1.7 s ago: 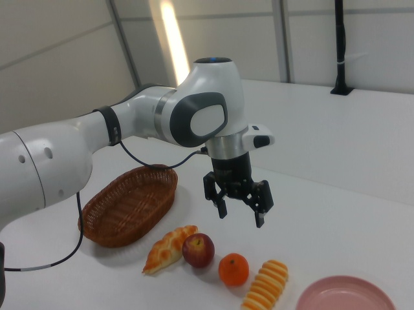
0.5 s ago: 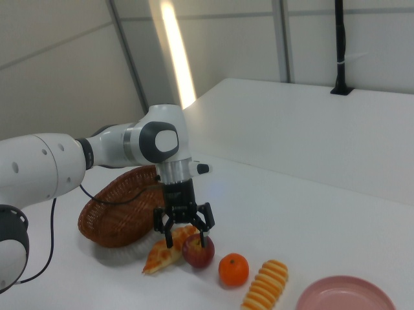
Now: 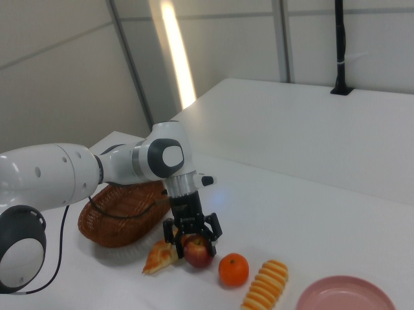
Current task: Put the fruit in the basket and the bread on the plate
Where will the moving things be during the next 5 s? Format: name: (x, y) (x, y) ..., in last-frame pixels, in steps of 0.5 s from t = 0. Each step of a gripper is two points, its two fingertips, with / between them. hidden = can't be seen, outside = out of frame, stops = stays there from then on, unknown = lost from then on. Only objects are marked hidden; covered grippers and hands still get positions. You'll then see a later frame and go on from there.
red apple: (198, 251) (180, 220) (165, 205) (152, 210) (140, 216) stops
orange: (234, 270) (234, 270) (234, 270) (234, 270) (234, 270) (235, 271) (236, 271) (218, 246) (200, 222) (179, 201) (153, 192)
gripper: (213, 256)/(183, 258) (215, 247)/(188, 249) (146, 194)/(121, 196) (143, 221)/(120, 227) (155, 189)/(130, 189) (224, 226)/(197, 222) (252, 268)/(222, 265) (254, 274)/(225, 273) (240, 252)/(216, 251) (176, 189)/(155, 191) (172, 188)/(152, 190)

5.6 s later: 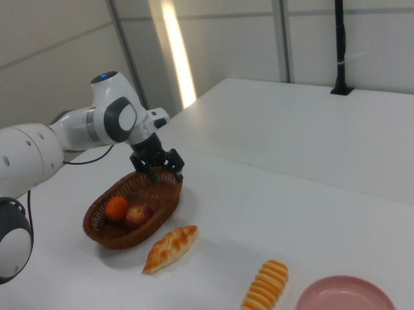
orange: (118, 209) (123, 209) (128, 209) (129, 209) (129, 209) hidden hidden hidden hidden hidden hidden
pointed braided bread: (170, 249) (170, 249) (170, 249) (180, 243) (192, 235) (260, 264) (343, 302) (346, 306) stops
gripper: (180, 180)/(156, 180) (202, 232)/(173, 232) (189, 244)/(165, 245) (184, 247)/(174, 247) (194, 243)/(190, 242) (265, 230)/(260, 229) outside/(346, 309) outside/(332, 302) (308, 262)/(272, 253) (266, 267)/(234, 262) (272, 277)/(244, 274)

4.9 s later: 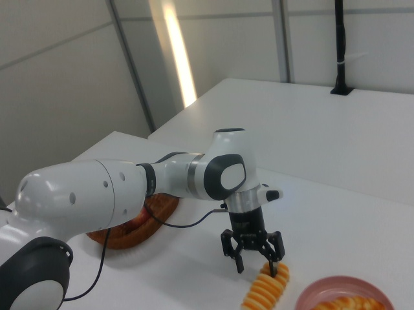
ridged bread roll: (265, 290) (262, 291) (266, 289) (305, 295) (353, 304) stops
gripper: (274, 275)/(242, 272) (268, 280)/(254, 279) (268, 279)/(262, 278) (317, 280)/(310, 277) (358, 301)/(350, 297) (364, 301)/(334, 287) (349, 265)/(309, 251) (275, 201)/(241, 194) (270, 206)/(236, 197) stops

